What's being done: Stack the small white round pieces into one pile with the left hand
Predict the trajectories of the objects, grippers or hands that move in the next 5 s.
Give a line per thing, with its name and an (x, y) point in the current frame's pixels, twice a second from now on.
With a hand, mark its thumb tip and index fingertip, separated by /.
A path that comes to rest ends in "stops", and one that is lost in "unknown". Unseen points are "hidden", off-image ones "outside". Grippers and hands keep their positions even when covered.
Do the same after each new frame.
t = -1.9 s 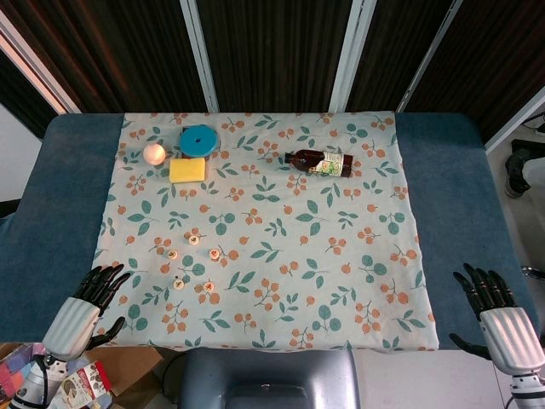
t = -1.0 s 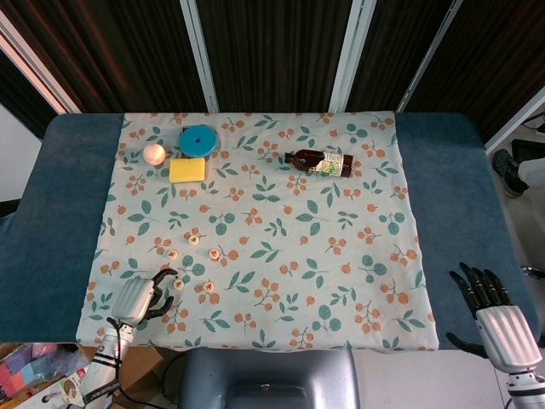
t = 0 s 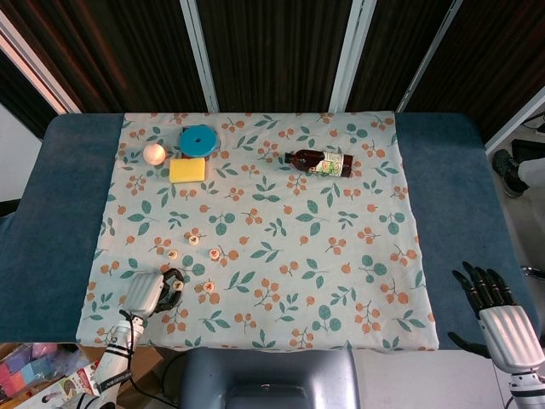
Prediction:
small white round chess piece: (178, 285) (196, 285) (203, 287) (206, 286) stops
small white round chess piece: (172, 254) (172, 254) (172, 254) (172, 254) (172, 254) hidden (172, 254) (172, 254) (172, 254) (172, 253) (191, 265)
left hand: (180, 291)/(182, 280) (197, 292)/(201, 280) (204, 293)/(208, 281) (207, 293)/(210, 281) (208, 291)/(211, 279) (196, 275)/(200, 257) (180, 258)/(182, 241) (177, 258)/(180, 245) (174, 260)/(177, 248) (174, 258)/(176, 248) (192, 271)/(195, 260)

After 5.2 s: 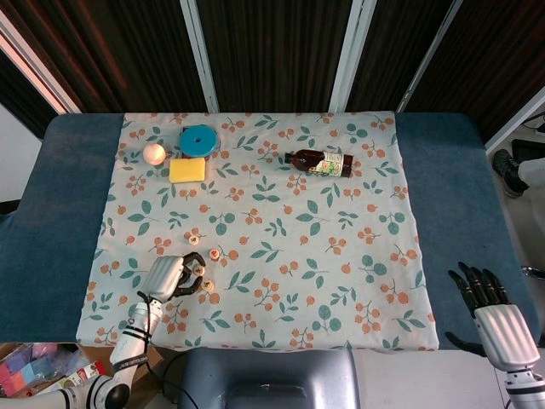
small white round chess piece: (199, 270) (205, 281) stops
left hand: (201, 277)/(204, 266) (206, 287)/(210, 275) (205, 288)/(209, 277) (207, 291)/(211, 280) (207, 289)/(212, 277) (205, 284)/(212, 264) (195, 256)/(199, 237) (198, 250)/(200, 234) (196, 248)/(198, 235) (198, 249)/(200, 238) (201, 255)/(203, 244)

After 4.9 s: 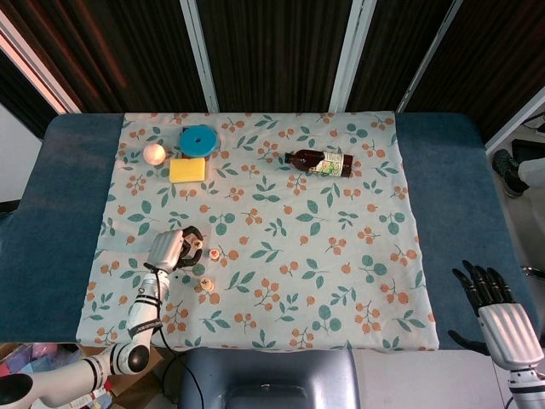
small white round chess piece: (198, 244) (206, 279) stops
left hand: (200, 250)/(202, 239) (209, 286)/(213, 274) (208, 289)/(212, 278) (205, 287)/(211, 276) (205, 287)/(210, 276) (207, 288)/(211, 277) (207, 288)/(214, 273) (194, 271)/(199, 250) (205, 262)/(209, 245) (216, 262)/(221, 248) (215, 260)/(219, 247)

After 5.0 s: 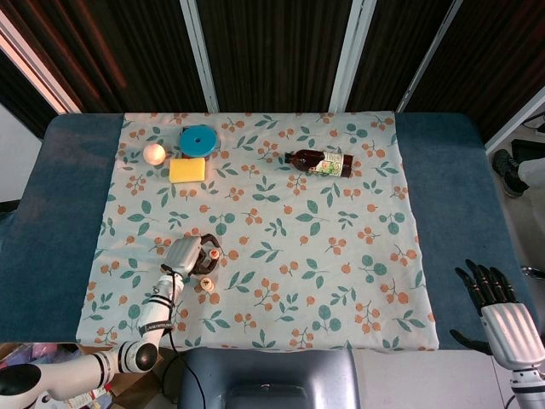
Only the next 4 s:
small white round piece with red mark: (215, 254) (215, 254) (215, 255) (216, 263) (211, 279) (208, 280) stops
left hand: (215, 260)/(219, 247) (215, 260)/(216, 249) (215, 261)/(217, 250) (217, 270)/(220, 258) (211, 286)/(215, 273) (207, 287)/(211, 274) (205, 287)/(210, 274) (206, 286)/(212, 267) (154, 307)/(159, 269)

